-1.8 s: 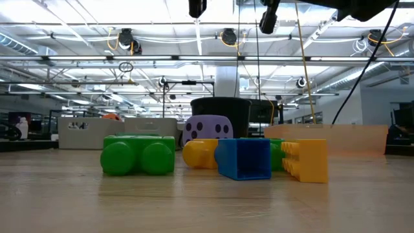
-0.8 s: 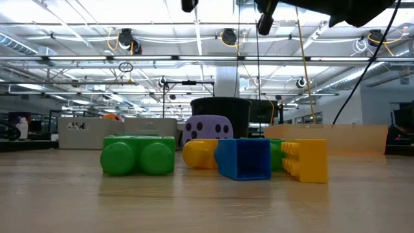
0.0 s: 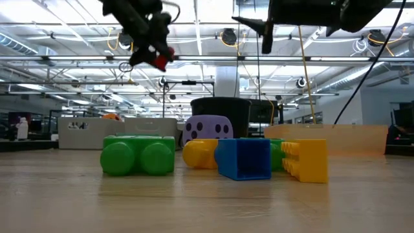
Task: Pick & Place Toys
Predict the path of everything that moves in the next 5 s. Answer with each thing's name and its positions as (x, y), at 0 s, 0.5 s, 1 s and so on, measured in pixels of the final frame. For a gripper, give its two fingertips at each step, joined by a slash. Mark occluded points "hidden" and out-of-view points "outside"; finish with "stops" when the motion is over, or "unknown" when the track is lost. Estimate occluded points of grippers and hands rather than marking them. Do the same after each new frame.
red toy block: (162, 59) (160, 92) (158, 115) (155, 124) (154, 127) hidden hidden hidden hidden hidden hidden
robot's left gripper: (167, 69)/(173, 61) (154, 110)/(160, 107) (156, 120)/(161, 119) (153, 130)/(159, 130) (152, 137)/(158, 136) (150, 137)/(158, 136) (156, 115)/(165, 112) (191, 58)/(197, 45) (159, 68)/(162, 46) (152, 52)/(153, 26) (158, 78)/(168, 50)
robot's right gripper: (233, 0)/(232, 17) (232, 29)/(234, 43) (233, 37)/(235, 51) (234, 38)/(236, 52) (235, 44)/(237, 57) (235, 44)/(237, 58) (235, 44)/(237, 58) (235, 45)/(237, 58) (235, 46)/(238, 59) (225, 17)/(226, 35) (275, 41)/(274, 64)

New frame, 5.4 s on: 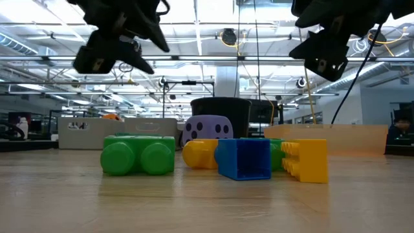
light blue toy block: hidden hidden hidden hidden (169, 150) (169, 150) (173, 150) (174, 150) (175, 150) (176, 148) (178, 144)
robot's left gripper: (156, 73)/(170, 52) (135, 98)/(154, 80) (141, 130)/(166, 103) (135, 147)/(166, 116) (148, 146)/(176, 120) (147, 138)/(174, 114) (152, 143)/(177, 123) (153, 145)/(179, 125) (165, 143)/(189, 123) (171, 146)/(195, 125) (180, 138)/(194, 125)
robot's right gripper: (297, 30)/(292, 57) (279, 38)/(279, 60) (275, 37)/(276, 60) stops

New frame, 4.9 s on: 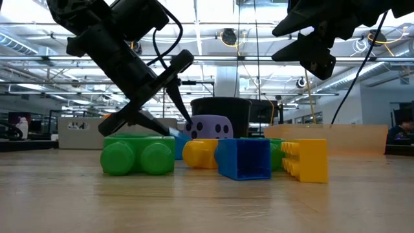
light blue toy block: (178, 144) (178, 144) (179, 143) (181, 138) (182, 125) (187, 77) (192, 29) (195, 0) hidden hidden hidden
robot's left gripper: (179, 139)/(195, 124) (179, 139)/(191, 129) (181, 139)/(188, 133) (189, 132)/(189, 131) (193, 119)/(193, 119) (193, 40)/(194, 39) outside outside outside outside outside
robot's right gripper: (274, 37)/(274, 59) (274, 37)/(274, 59) (274, 37)/(274, 59) (276, 36)/(276, 59) (277, 36)/(275, 58) (258, 8)/(258, 33) (233, 19)/(235, 53) outside/(212, 21) outside/(213, 6) outside outside

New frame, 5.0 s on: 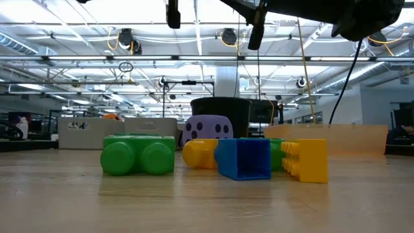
robot's left gripper: outside outside outside outside outside outside outside (249, 3)/outside (252, 10)/outside (253, 3)/outside outside
robot's right gripper: outside outside outside outside outside outside/(248, 2) outside/(250, 4) outside/(247, 8) outside/(248, 12) outside/(248, 13) outside/(245, 10)

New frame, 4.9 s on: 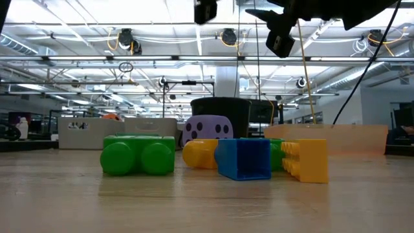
light blue toy block: hidden hidden hidden hidden hidden hidden (248, 0) (250, 2) (251, 8) (232, 22) (207, 39)
robot's left gripper: outside outside outside outside outside outside (239, 7)/outside (250, 23)/outside (252, 16)/outside (251, 9)/outside (218, 13)/outside
robot's right gripper: outside/(246, 12) outside outside outside outside outside outside/(245, 3) outside/(254, 12) outside/(255, 17) outside/(255, 19) outside/(252, 25)

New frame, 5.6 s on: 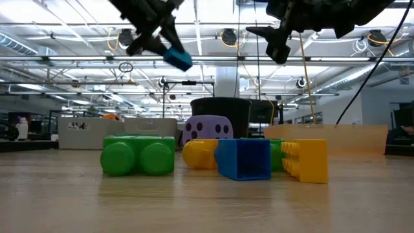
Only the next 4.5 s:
light blue toy block: (178, 59) (170, 72) (165, 86) (170, 106) hidden hidden hidden hidden hidden hidden
robot's left gripper: (179, 57)/(186, 50) (168, 78)/(176, 73) (163, 83)/(171, 79) (165, 101)/(173, 99) (171, 119)/(178, 117) (172, 126)/(180, 124) (171, 127)/(181, 124) (176, 105)/(186, 100) (172, 92)/(176, 77) (155, 92)/(158, 71)
robot's right gripper: (252, 0)/(247, 28) (249, 6)/(245, 31) (241, 21)/(241, 42) (239, 38)/(243, 53) (240, 44)/(245, 58) (241, 50)/(248, 63) (242, 54)/(249, 66) (242, 53)/(249, 66) (242, 53)/(249, 66) (241, 57)/(248, 70)

